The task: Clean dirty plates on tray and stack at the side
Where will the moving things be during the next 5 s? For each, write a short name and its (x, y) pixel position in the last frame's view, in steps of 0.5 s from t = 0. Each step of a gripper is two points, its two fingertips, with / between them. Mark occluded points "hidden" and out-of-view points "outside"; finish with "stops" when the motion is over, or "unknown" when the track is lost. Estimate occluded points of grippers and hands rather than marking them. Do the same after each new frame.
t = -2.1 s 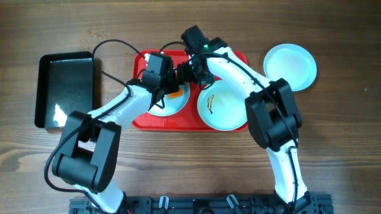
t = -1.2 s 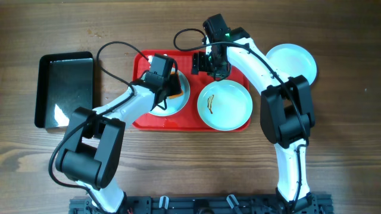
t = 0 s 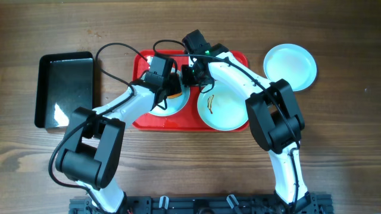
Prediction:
orange sponge: (173, 92) hidden hidden hidden hidden (169, 94) (169, 99) (169, 100) (169, 100) (167, 100) (164, 98)
robot's left gripper: (171, 87)/(171, 87) (171, 87)/(171, 87) (161, 90)/(161, 90) (154, 81)/(154, 81) (163, 83)/(163, 83) (167, 88)/(167, 88) (156, 97)/(156, 97) (149, 94)/(149, 94) (164, 92)/(164, 92) (152, 102)/(152, 102) (142, 101)/(142, 101)
robot's right gripper: (185, 82)/(191, 82) (188, 82)/(188, 82) (188, 81)/(188, 81) (188, 81)/(188, 81) (185, 85)/(185, 85) stops

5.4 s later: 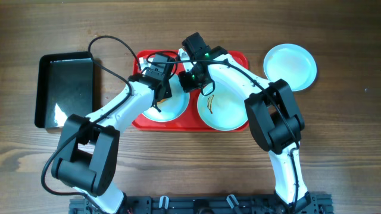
light blue plate: (165, 97) (164, 97) (164, 97) (163, 97) (164, 98) (163, 97) (163, 94) (172, 80) (191, 73) (201, 62) (202, 51)
orange sponge: (161, 97) hidden hidden hidden (159, 103) (145, 106) (143, 104) (141, 104) (141, 107) stops
robot's left gripper: (154, 92)/(154, 92) (160, 96)/(160, 96) (141, 97)/(141, 97) (146, 90)/(146, 90) (161, 96)/(161, 96) (137, 101)/(137, 101) (139, 96)/(139, 96) (135, 98)/(135, 98) (135, 100)/(135, 100) stops
robot's right gripper: (185, 87)/(185, 87) (185, 87)/(185, 87) (185, 87)/(185, 87) (185, 87)/(185, 87) (185, 87)/(185, 87) (184, 88)/(184, 88) (184, 86)/(185, 86) (194, 64)/(194, 64) (216, 47)/(217, 47) (204, 38)/(204, 38) (204, 48)/(204, 48)

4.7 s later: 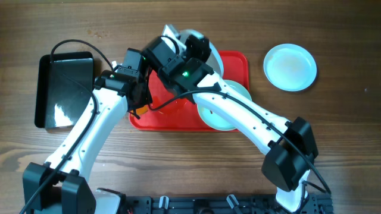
light blue plate: (201, 55) (204, 47) (243, 55) (291, 67) stops
robot's right gripper: (205, 43)/(205, 42) (222, 39)/(222, 39) (315, 50)/(316, 50) (302, 59)/(320, 76) (251, 72)/(269, 79) (244, 102)/(257, 104) (246, 103)/(254, 105) (244, 106)/(248, 107) (243, 103)/(247, 104) stops

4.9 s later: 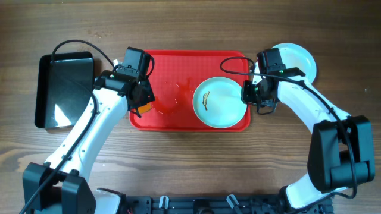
light blue plate with sauce stain: (220, 102) (217, 102) (193, 102) (181, 90) (183, 92) (180, 96) (179, 97) (180, 97) (179, 97) (179, 99) (179, 101)
orange sponge: (143, 108) (143, 108) (143, 108) (148, 102) (158, 101) (166, 98) (174, 99) (175, 101) (167, 99) stops
robot's left gripper: (138, 98)/(138, 98) (138, 98)/(138, 98) (139, 98)/(139, 98) (143, 93)/(144, 93) (158, 91)/(158, 91) (162, 88)/(162, 88) (171, 93)/(171, 93) (178, 96)/(178, 96) (158, 94)/(158, 94) (158, 79)/(158, 79) (175, 97)/(175, 97)
robot's right gripper: (243, 99)/(248, 100) (240, 100)/(244, 101) (216, 102)/(219, 103) (205, 94)/(206, 94) (205, 93)/(206, 93) (206, 95)/(206, 95) (203, 95)/(203, 95) (205, 97)/(205, 97) stops

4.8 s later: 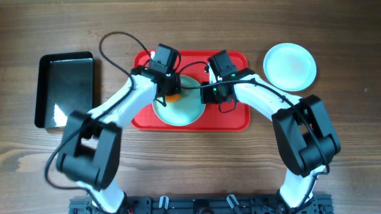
light blue plate with sauce stain: (179, 100) (179, 102) (169, 100) (158, 97) (158, 97) (158, 98) (162, 98) (173, 99) (174, 98) (171, 97) (174, 94)
orange sponge: (172, 96) (167, 103) hidden hidden (131, 88) (134, 89) (140, 92) (156, 100) (164, 102) (158, 101) hidden
robot's left gripper: (170, 89)/(170, 89) (166, 99)/(166, 99) (134, 95)/(134, 95) (126, 74)/(126, 74) (124, 80)/(124, 80) (127, 80)/(127, 80) (135, 82)/(135, 82) (158, 93)/(158, 93) (164, 100)/(164, 100) (150, 95)/(150, 95) (134, 80)/(134, 80)
robot's right gripper: (204, 98)/(205, 98) (204, 98)/(205, 98) (203, 96)/(203, 96) (192, 92)/(196, 92) (179, 89)/(189, 88) (179, 94)/(185, 93) (187, 94)/(187, 94) (199, 95)/(199, 95) (200, 95)/(200, 95) (198, 94)/(198, 94) (204, 93)/(204, 93)

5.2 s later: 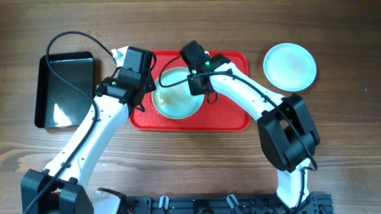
light blue plate with sauce stain: (178, 93) (212, 78) (238, 64) (239, 50) (228, 52) (218, 55) (241, 60) (298, 42) (296, 58) (290, 67) (290, 67)
robot's left gripper: (138, 82)/(138, 82) (143, 93)/(143, 93) (143, 94)/(143, 94) (143, 94)/(143, 94) (143, 94)/(143, 94) (143, 93)/(143, 93) (143, 93)/(143, 93) (143, 93)/(143, 93) (143, 93)/(143, 93) (138, 86)/(138, 86) (79, 77)/(80, 77)
robot's right gripper: (205, 85)/(205, 85) (234, 59)/(234, 59) (251, 49)/(251, 49) (248, 40)/(248, 39) (238, 45)/(238, 45) (234, 46)/(234, 46) (254, 44)/(254, 44) (329, 49)/(330, 49) (307, 64)/(321, 74) (233, 64)/(247, 68) (175, 93)/(200, 89)

